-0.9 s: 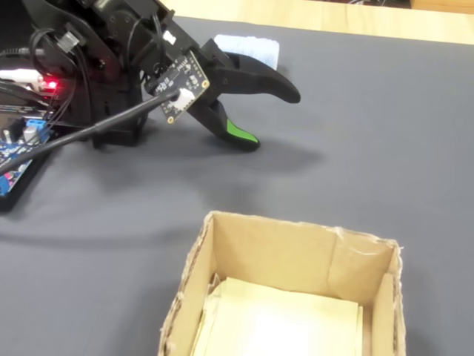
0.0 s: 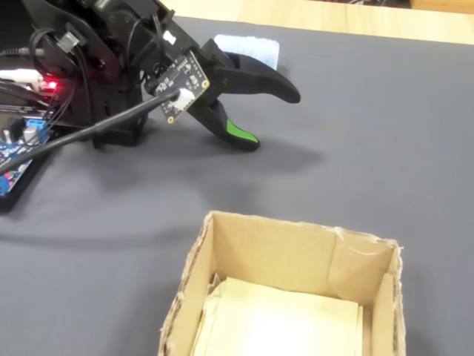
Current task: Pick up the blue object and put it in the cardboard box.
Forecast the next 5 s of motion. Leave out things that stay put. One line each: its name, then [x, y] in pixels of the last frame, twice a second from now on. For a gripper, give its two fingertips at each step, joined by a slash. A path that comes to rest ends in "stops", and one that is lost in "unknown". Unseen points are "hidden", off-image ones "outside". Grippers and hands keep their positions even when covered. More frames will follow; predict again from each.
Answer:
light blue rolled cloth: [246, 56] [246, 56] [246, 56] [246, 56] [246, 56] [246, 56] [246, 56] [246, 56] [246, 54] [264, 51] [286, 47]
black robot gripper: [256, 146]/[297, 99] [256, 147]/[297, 103] [256, 148]/[297, 107] [250, 148]/[296, 112] [235, 141]/[287, 113] [236, 104]/[287, 69] [250, 59]/[283, 14] [244, 57]/[262, 18] [235, 70]/[248, 39] [249, 70]/[265, 39] [268, 66]/[290, 34]

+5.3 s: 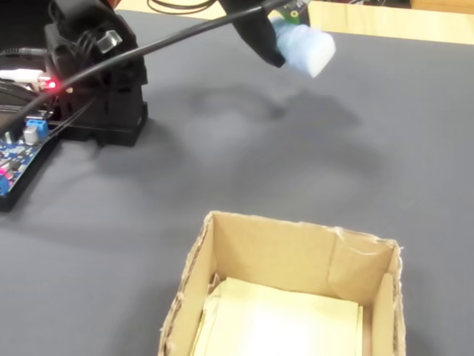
light blue rolled cloth: [299, 45] [319, 68] [313, 98] [295, 148] [278, 214] [336, 352] stops
black robot gripper: [280, 64]/[305, 31] [304, 83]/[340, 50] [306, 107]/[342, 84] [297, 156]/[324, 144] [289, 222]/[307, 220] [312, 202]/[346, 172] [339, 145]/[388, 95] [321, 120]/[368, 68] [274, 139]/[319, 98] [261, 146]/[304, 108] [256, 150]/[297, 111]

